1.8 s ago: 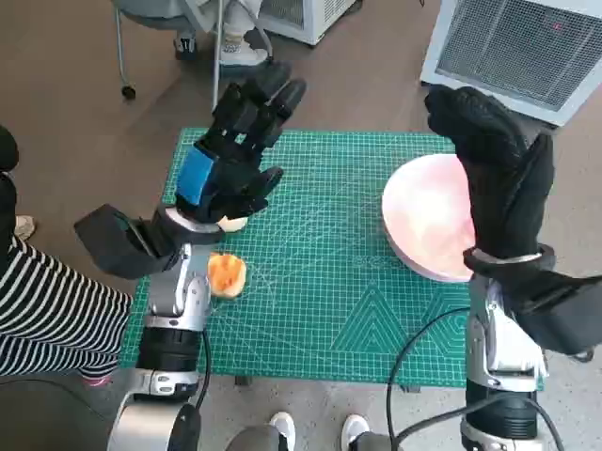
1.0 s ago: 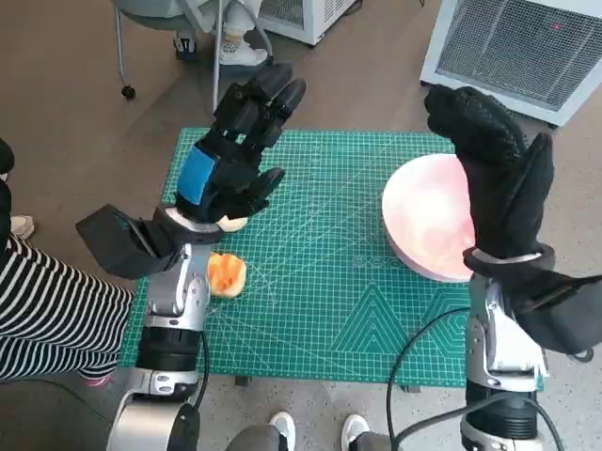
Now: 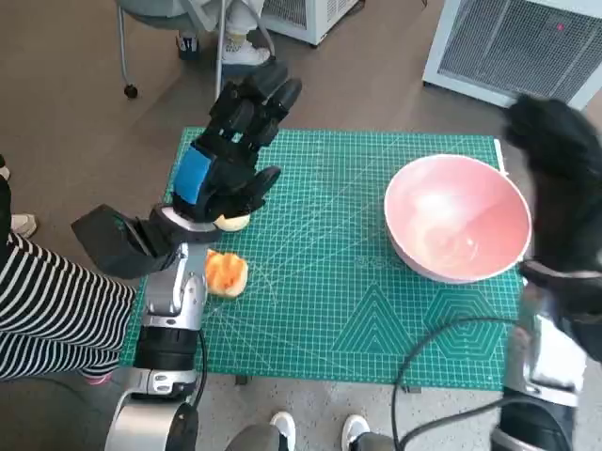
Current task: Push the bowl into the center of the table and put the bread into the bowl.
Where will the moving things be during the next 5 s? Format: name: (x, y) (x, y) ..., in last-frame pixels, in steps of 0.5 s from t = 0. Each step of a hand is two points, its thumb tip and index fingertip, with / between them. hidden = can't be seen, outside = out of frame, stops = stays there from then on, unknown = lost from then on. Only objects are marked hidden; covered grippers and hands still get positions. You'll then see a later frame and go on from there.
pink bowl: (455, 218) (455, 218) (455, 218) (455, 218) (434, 219) (405, 222) (379, 224) (360, 223) stops
hand on the left: (277, 170)/(298, 83) (277, 172)/(298, 85) (277, 173)/(298, 87) (274, 174)/(294, 87) (266, 174)/(284, 86) (263, 173)/(279, 84) (261, 173)/(276, 84) (261, 175)/(276, 88) (265, 176)/(278, 89) (269, 177)/(281, 89) (285, 178)/(306, 86)
hand on the right: (600, 146)/(550, 101) (600, 161)/(579, 130) (600, 175)/(600, 154) (600, 191)/(574, 173) (574, 186)/(530, 170) (543, 172)/(498, 158) (515, 156)/(467, 144) (494, 147)/(445, 136) (511, 130)/(458, 111) (538, 111)/(479, 83) (538, 137)/(463, 94)

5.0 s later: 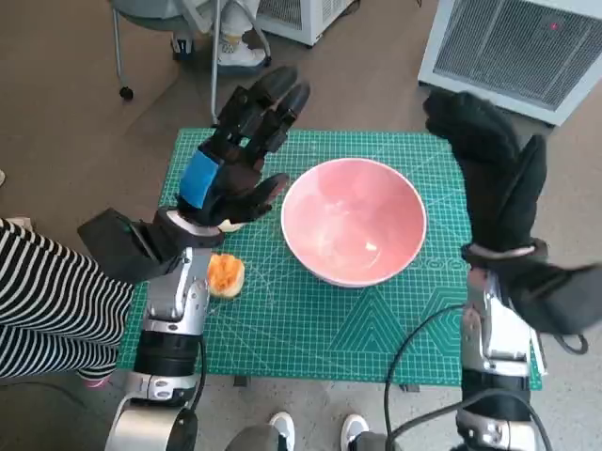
hand on the left: (285, 178)/(306, 86) (285, 175)/(312, 72) (261, 187)/(287, 79) (236, 199)/(262, 86) (180, 250)/(228, 140) (178, 286)/(236, 198) (182, 304)/(240, 232) (191, 311)/(243, 250) (198, 310)/(244, 259) (200, 298)/(239, 260) (199, 293)/(233, 261)
hand on the right: (538, 137)/(463, 94) (530, 141)/(449, 96) (525, 144)/(446, 100) (520, 147)/(444, 104) (524, 148)/(447, 106) (524, 147)/(446, 105) (525, 147)/(447, 105) (526, 147)/(449, 105) (527, 148)/(450, 107) (526, 149)/(449, 109) (523, 152)/(447, 111)

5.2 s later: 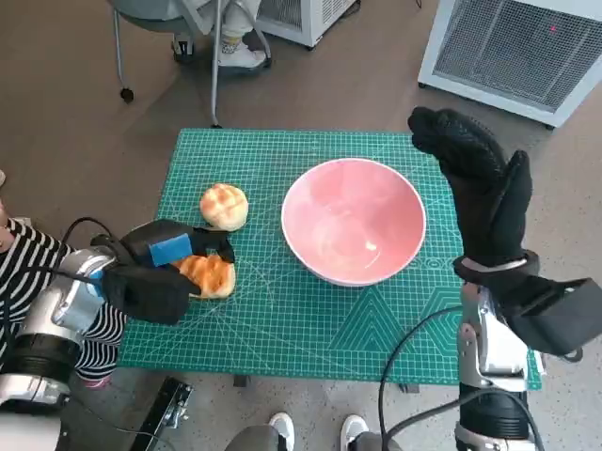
long striped bread: (198, 272) (199, 273) (195, 267) (192, 257) (198, 241) (241, 204) (303, 185) (339, 188) (351, 199) (351, 212) (347, 225)
hand on the left: (199, 292)/(232, 260) (200, 293)/(233, 262) (192, 288)/(228, 255) (188, 280)/(225, 244) (195, 267)/(232, 229) (234, 231)/(277, 189) (295, 211)/(344, 171) (331, 210)/(380, 176) (340, 221)/(391, 189) (319, 217)/(375, 173) (283, 201)/(345, 138)
hand on the right: (521, 153)/(446, 112) (522, 154)/(447, 113) (520, 156)/(445, 116) (520, 158)/(446, 116) (520, 157)/(448, 116) (522, 158)/(449, 117) (533, 165)/(460, 120) (554, 178)/(480, 129) (561, 181)/(488, 131) (559, 180)/(486, 130) (552, 177)/(480, 129)

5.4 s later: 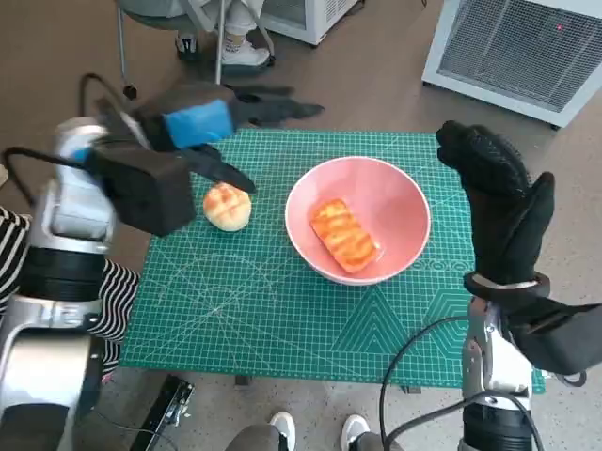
hand on the left: (253, 189)/(321, 109) (228, 183)/(280, 103) (219, 193)/(264, 121) (213, 203)/(251, 140) (218, 220)/(250, 161) (221, 230)/(250, 175) (220, 229)/(251, 179) (221, 234)/(248, 200) (220, 235)/(245, 206) (215, 236)/(241, 205) (210, 219)/(242, 185)

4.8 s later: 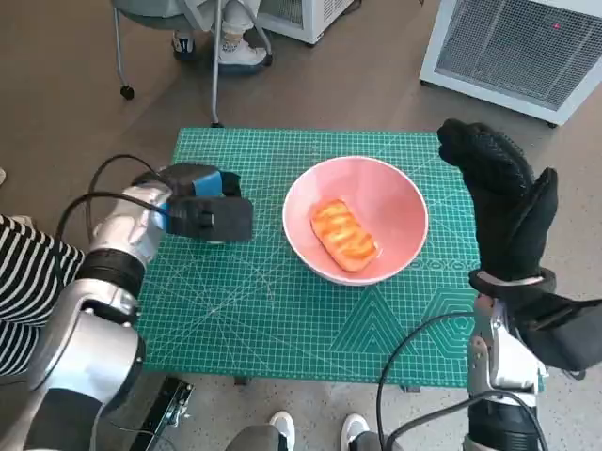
round bread bun: (217, 216) (226, 172) (245, 142) (282, 148) (339, 172) (348, 203) (368, 218) (378, 220) stops
hand on the left: (210, 237)/(238, 202) (218, 192)/(250, 157) (238, 163)/(270, 127) (273, 171)/(308, 135) (326, 194)/(367, 163) (330, 212)/(381, 173) (335, 218)/(389, 157) (332, 196)/(377, 106) (321, 175)/(354, 71) (308, 160)/(331, 55) (297, 150)/(314, 42)
hand on the right: (551, 171)/(476, 125) (550, 171)/(475, 126) (547, 171)/(473, 126) (548, 172)/(474, 127) (550, 173)/(476, 127) (560, 175)/(486, 126) (576, 170)/(498, 119) (589, 156)/(507, 103) (589, 142)/(506, 88) (585, 129)/(501, 74) (581, 119)/(496, 63)

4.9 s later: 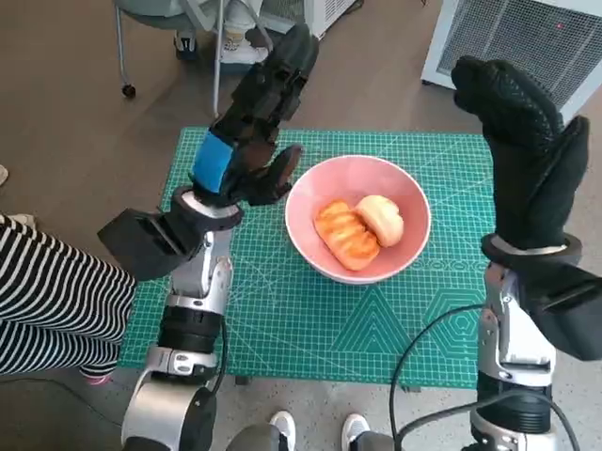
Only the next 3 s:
hand on the left: (298, 148)/(313, 42) (294, 155)/(319, 41) (295, 163)/(322, 54) (290, 168)/(316, 61) (285, 173)/(311, 67) (283, 177)/(307, 70) (280, 178)/(303, 73)
hand on the right: (581, 119)/(497, 63) (579, 117)/(495, 62) (571, 116)/(486, 61) (567, 118)/(483, 63) (563, 120)/(480, 66) (562, 123)/(480, 69) (561, 125)/(480, 71)

